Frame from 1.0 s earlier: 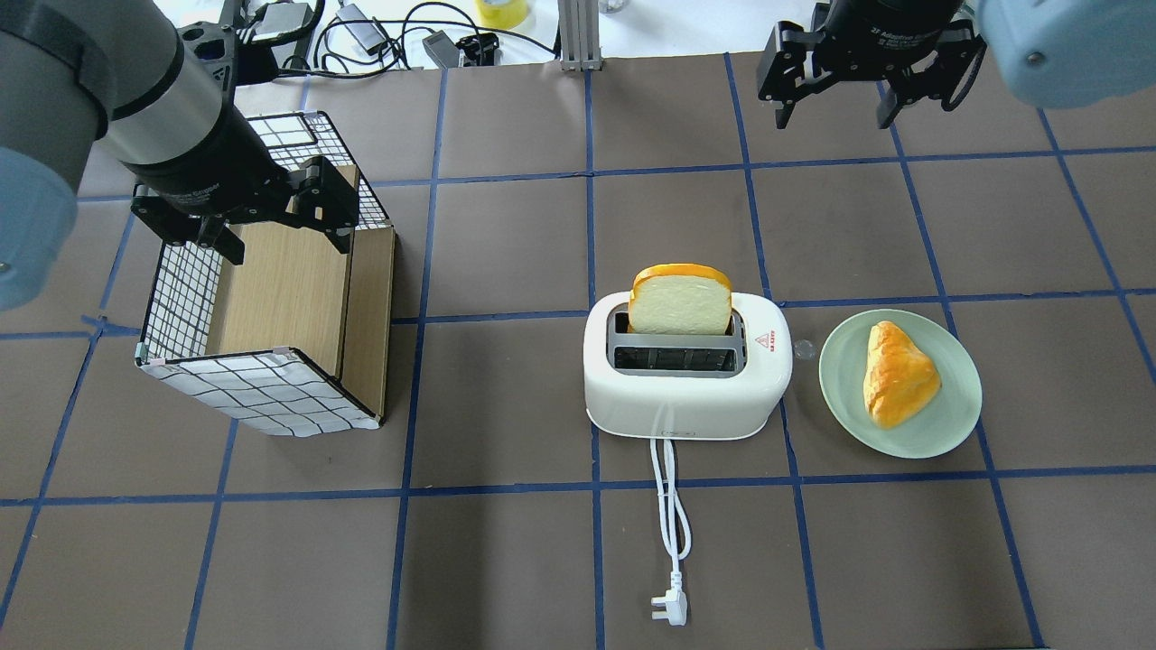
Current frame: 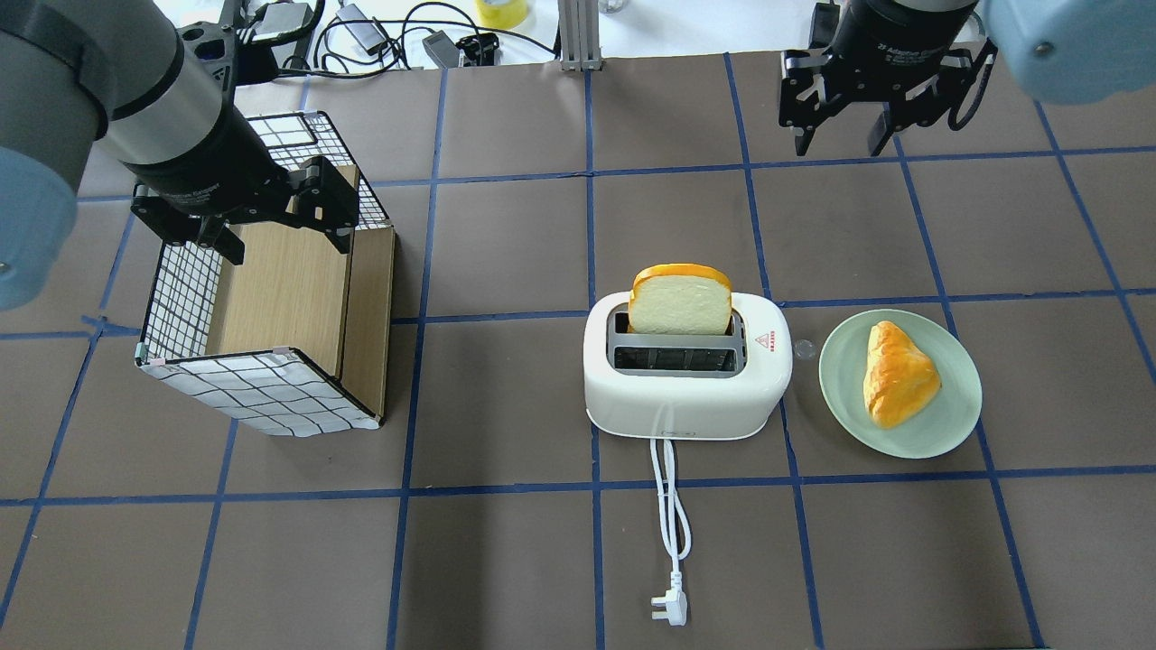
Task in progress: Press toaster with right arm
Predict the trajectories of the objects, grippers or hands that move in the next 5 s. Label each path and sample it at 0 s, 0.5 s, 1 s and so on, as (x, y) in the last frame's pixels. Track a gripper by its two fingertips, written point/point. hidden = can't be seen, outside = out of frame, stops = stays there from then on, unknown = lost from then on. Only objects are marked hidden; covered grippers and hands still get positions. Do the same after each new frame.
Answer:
slice of bread: (681, 303) (681, 303) (681, 303) (681, 303) (681, 304) (681, 308) (681, 313) (680, 319) (679, 326) stops
robot's right gripper: (799, 146)/(873, 147) (842, 224)/(843, 224) (833, 289)/(833, 289) (810, 330)/(810, 330) (806, 341)/(806, 341) (804, 343)/(804, 343) (805, 344)/(805, 344) (804, 348)/(804, 348) stops

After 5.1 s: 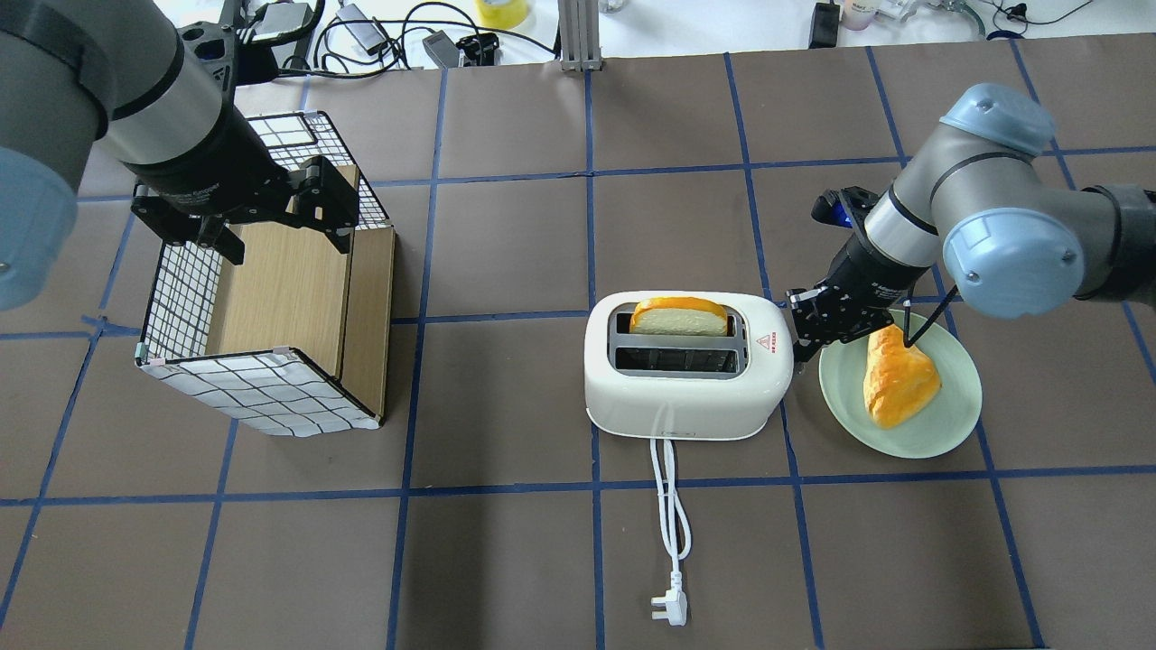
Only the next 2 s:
slice of bread: (679, 332) (680, 312) stops
robot's right gripper: (799, 355)/(800, 355) (825, 318)/(825, 318) (878, 243)/(878, 243) (867, 170)/(869, 170) (822, 134)/(884, 137)

